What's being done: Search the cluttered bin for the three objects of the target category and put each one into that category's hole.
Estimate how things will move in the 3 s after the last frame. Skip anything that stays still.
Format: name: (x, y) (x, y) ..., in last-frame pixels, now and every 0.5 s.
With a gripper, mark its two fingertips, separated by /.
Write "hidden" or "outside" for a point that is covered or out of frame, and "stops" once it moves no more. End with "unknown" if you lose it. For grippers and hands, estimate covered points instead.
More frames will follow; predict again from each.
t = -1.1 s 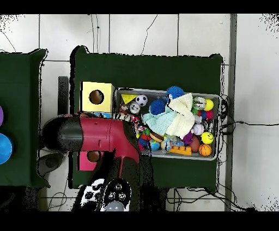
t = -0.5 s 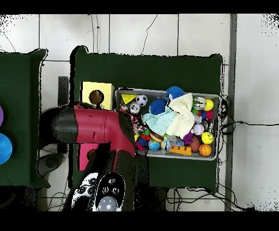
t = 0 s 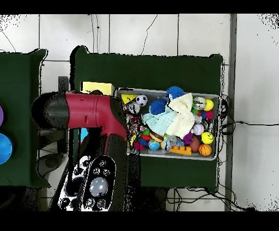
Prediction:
gripper: (93, 97)/(93, 97) (99, 88)/(99, 88) (112, 85)/(112, 85) (109, 86)/(109, 86) (93, 86)/(93, 86) (96, 84)/(96, 84) (115, 79)/(115, 79)

